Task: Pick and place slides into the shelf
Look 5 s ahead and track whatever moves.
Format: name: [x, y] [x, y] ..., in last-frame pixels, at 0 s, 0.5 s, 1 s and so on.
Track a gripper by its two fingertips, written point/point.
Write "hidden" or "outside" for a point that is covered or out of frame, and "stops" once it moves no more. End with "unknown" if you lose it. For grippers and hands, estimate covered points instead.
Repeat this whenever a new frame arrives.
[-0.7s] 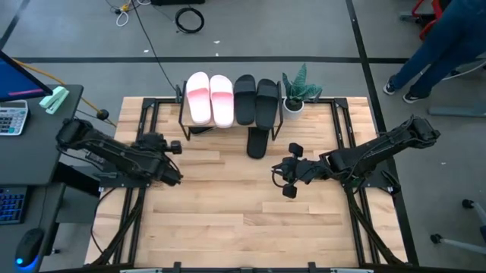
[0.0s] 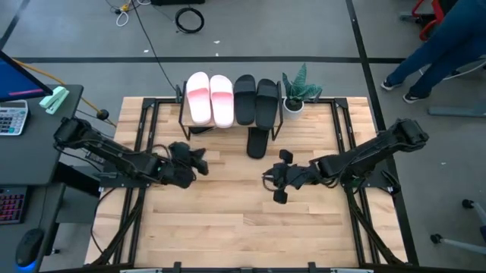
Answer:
robot's left gripper: [204, 149]/[204, 149] [209, 155]/[210, 156] [180, 161]/[180, 164] [184, 178]/[183, 180] stops
robot's right gripper: [263, 177]/[263, 174] [286, 177]/[286, 173] [313, 183]/[312, 179] [322, 190]/[320, 186] [323, 190]/[321, 186] [319, 193]/[317, 190] [315, 196]/[313, 193] stops

